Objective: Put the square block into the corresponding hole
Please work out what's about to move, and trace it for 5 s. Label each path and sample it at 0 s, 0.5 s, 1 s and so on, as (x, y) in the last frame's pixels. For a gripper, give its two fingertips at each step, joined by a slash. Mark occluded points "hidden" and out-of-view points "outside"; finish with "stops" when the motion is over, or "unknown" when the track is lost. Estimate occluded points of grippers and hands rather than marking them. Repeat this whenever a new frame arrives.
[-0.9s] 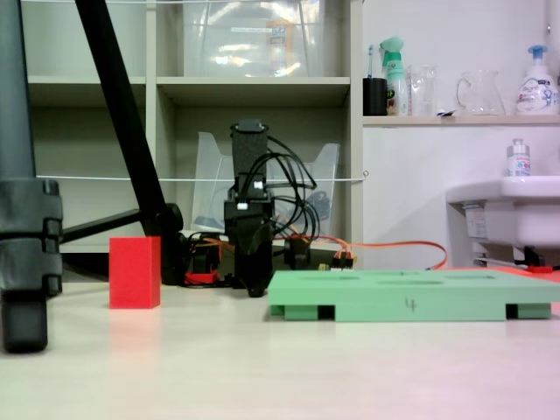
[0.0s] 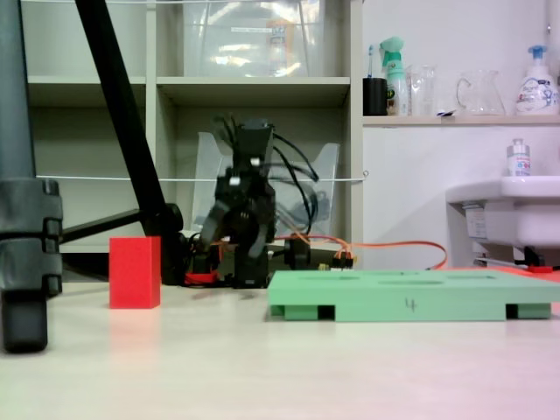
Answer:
red square block: (135, 272) (135, 272) (135, 272) (135, 272) (135, 272) (136, 271) (146, 243) (289, 180) (411, 197) (439, 219) (459, 238)
black robot gripper: (199, 256)/(250, 257) (159, 222)/(220, 233) (119, 188)/(190, 209) (95, 234)/(170, 254) (104, 257)/(165, 265) (109, 261)/(165, 266) (123, 231)/(178, 236) (267, 171)/(315, 175) (382, 199)/(434, 186) (408, 220)/(461, 207) (427, 240)/(481, 226)

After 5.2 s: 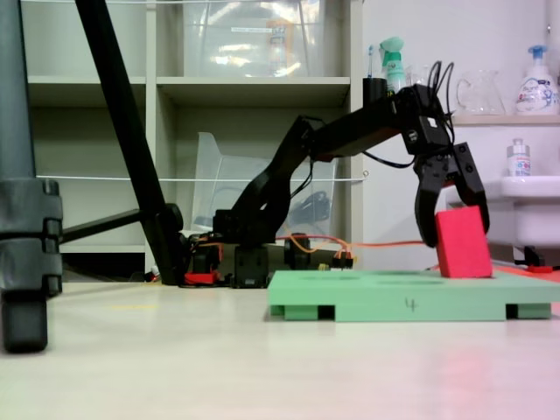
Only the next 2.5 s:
red square block: (464, 245) (467, 265) stops
black robot gripper: (431, 247)/(486, 233) (431, 269)/(494, 256) (401, 225)/(444, 216) (363, 164)/(380, 160) (289, 213)/(295, 212) (248, 282)/(254, 282)

